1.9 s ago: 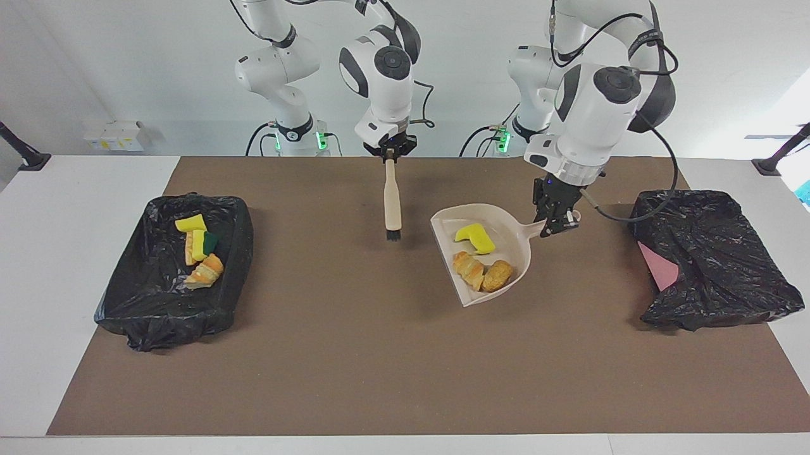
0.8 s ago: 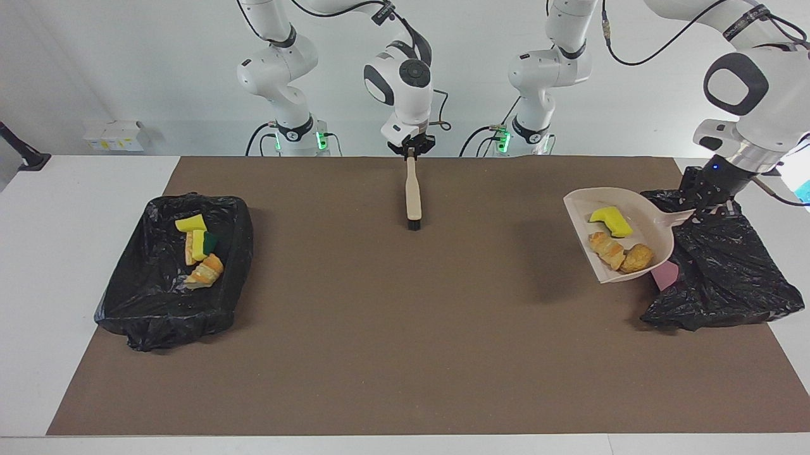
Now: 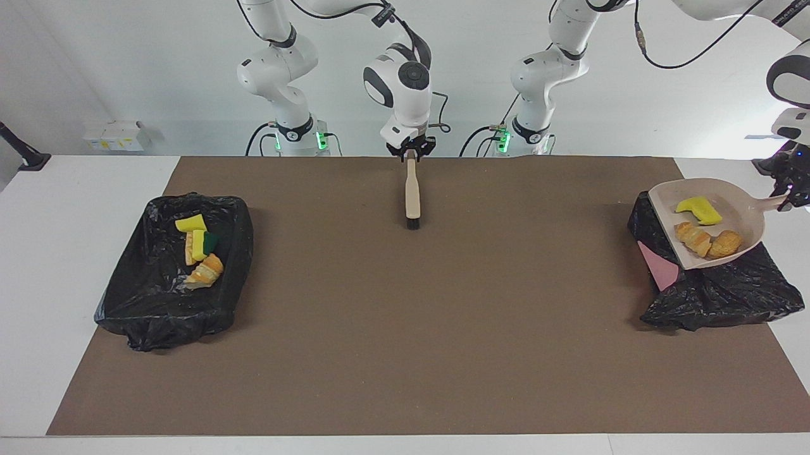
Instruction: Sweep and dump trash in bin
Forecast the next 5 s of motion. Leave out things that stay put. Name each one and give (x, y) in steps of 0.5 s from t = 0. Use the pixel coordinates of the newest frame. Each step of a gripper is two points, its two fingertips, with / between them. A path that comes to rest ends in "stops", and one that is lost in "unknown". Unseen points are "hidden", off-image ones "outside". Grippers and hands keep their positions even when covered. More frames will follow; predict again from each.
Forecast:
beige dustpan: (709, 220) (745, 222) (766, 225) (775, 207) (715, 215) (650, 224) (606, 233) (561, 245) (506, 242) (467, 239) (432, 261)
yellow sponge piece: (699, 210) (730, 212) (736, 223) (723, 227) stops
croissant piece: (694, 239) (713, 244) (688, 256) stops
brown bread roll: (724, 244) (741, 250) (720, 270) stops
robot's left gripper: (777, 198)/(785, 208) outside outside outside (773, 150)/(787, 158) (676, 166)/(690, 171) (617, 177)/(631, 180) (553, 191)/(567, 191) (493, 189)/(506, 189) (460, 186)/(473, 187) (425, 212)/(437, 213)
robot's right gripper: (404, 160)/(418, 160) (397, 168)/(421, 168) (355, 177)/(389, 178) (279, 162)/(318, 163) (231, 144)/(273, 150) (204, 145)/(248, 155) (204, 147)/(248, 156) (200, 151)/(243, 161) stops

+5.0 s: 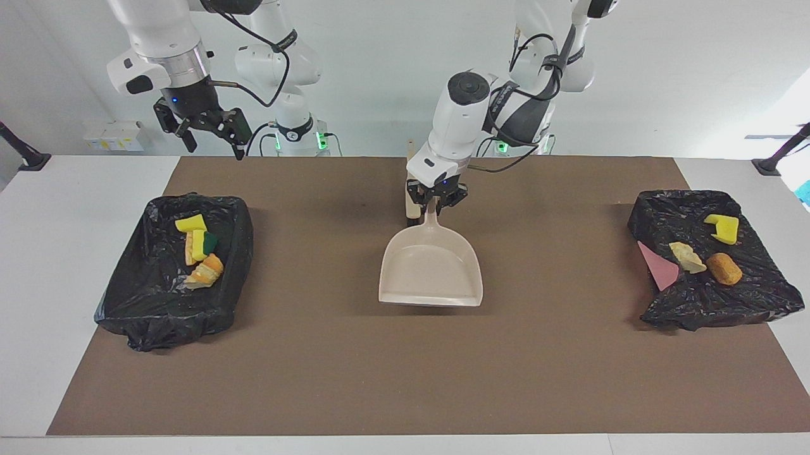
beige dustpan: (430, 262) (419, 274) (420, 285) stops
robot's left gripper: (423, 213)/(435, 214) (411, 227)/(422, 228) (412, 239)/(424, 240) (410, 242)/(442, 242) (462, 255)/(497, 250) (524, 243)/(562, 240) (544, 242)/(583, 239) (573, 234)/(614, 231) (604, 201)/(648, 200) (608, 182)/(652, 182) (604, 178)/(648, 178)

